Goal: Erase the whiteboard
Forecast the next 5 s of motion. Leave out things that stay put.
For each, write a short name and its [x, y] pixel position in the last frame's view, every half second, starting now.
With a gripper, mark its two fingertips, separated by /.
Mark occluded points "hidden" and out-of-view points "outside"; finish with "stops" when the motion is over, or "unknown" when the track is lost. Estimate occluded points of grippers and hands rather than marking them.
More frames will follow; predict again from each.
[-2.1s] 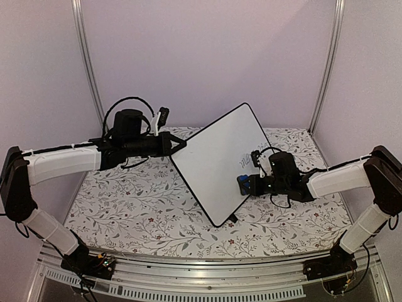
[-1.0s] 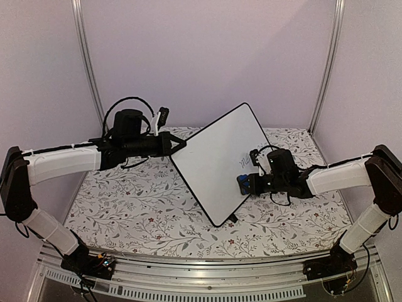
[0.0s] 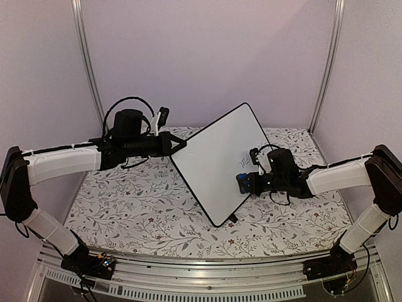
blue eraser: [242, 183] [242, 182] [241, 180] [241, 179] [241, 180] [240, 179] [240, 179] [240, 179] [238, 175] stops
robot's right gripper: [240, 183]/[244, 182] [239, 182]/[243, 181] [238, 180]/[242, 179] [237, 179]/[241, 179] [238, 180]/[242, 180] [237, 179]/[241, 178] [236, 179]/[241, 178] [237, 179]/[241, 179] [234, 175]/[238, 174] stops

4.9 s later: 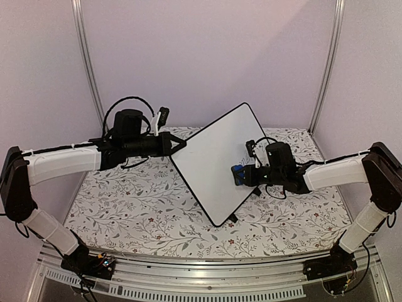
blue eraser: [238, 175] [238, 175] [238, 175] [238, 175] [238, 175] [238, 175] [238, 175] [238, 175] [240, 178] [243, 176] [247, 174]
robot's right gripper: [234, 175]/[238, 174] [234, 175]/[238, 174] [234, 175]/[238, 174] [234, 175]/[238, 174] [234, 175]/[238, 174] [234, 175]/[238, 174] [234, 175]/[238, 174] [234, 175]/[238, 175] [237, 179]/[241, 178] [240, 161]/[244, 160] [247, 178]/[252, 177]

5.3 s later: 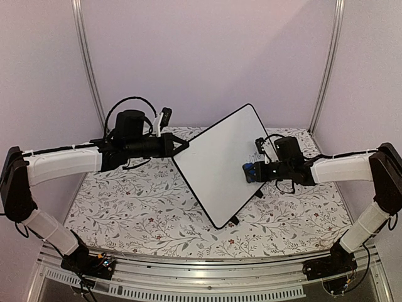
blue eraser: [249, 172] [249, 167] [250, 168] [252, 172] [250, 166] [254, 171] [255, 161] [256, 164] [256, 166] [258, 159] [262, 174]
robot's right gripper: [246, 172]/[250, 171] [247, 171]/[251, 170] [245, 162]/[249, 162] [249, 173]/[253, 173] [246, 162]/[250, 162] [250, 174]/[254, 174] [253, 166]/[257, 165] [253, 167]/[257, 167] [253, 167]/[257, 167] [255, 159]/[259, 159] [259, 174]/[263, 174]

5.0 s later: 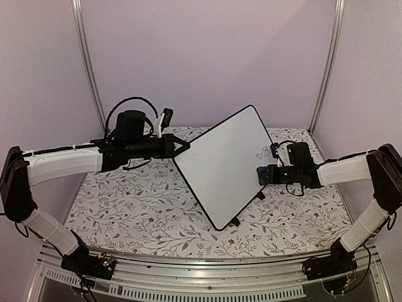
blue eraser: [263, 176] [259, 154] [266, 173] [263, 161] [265, 164] [265, 159] [268, 165] [267, 157] [270, 163] [270, 158] [273, 164]
robot's right gripper: [259, 175]/[263, 175] [256, 153]/[260, 154] [263, 172]/[267, 172] [258, 156]/[262, 157] [263, 168]/[267, 169] [262, 160]/[266, 161] [264, 160]/[268, 161] [265, 161]/[269, 162] [266, 156]/[270, 157] [268, 165]/[272, 166] [266, 148]/[270, 150]

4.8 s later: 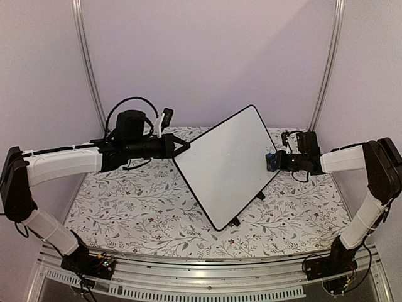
blue eraser: [271, 162] [277, 167] [275, 155] [274, 168] [270, 151] [274, 170] [273, 151] [275, 164] [272, 152] [272, 151] [273, 156]
robot's right gripper: [268, 160]/[272, 161] [271, 160]/[275, 161] [271, 153]/[275, 155] [271, 167]/[275, 168] [267, 149]/[270, 150] [270, 170]/[274, 171] [269, 147]/[272, 148] [272, 164]/[275, 166] [269, 148]/[272, 150] [271, 155]/[274, 158] [271, 155]/[274, 158]

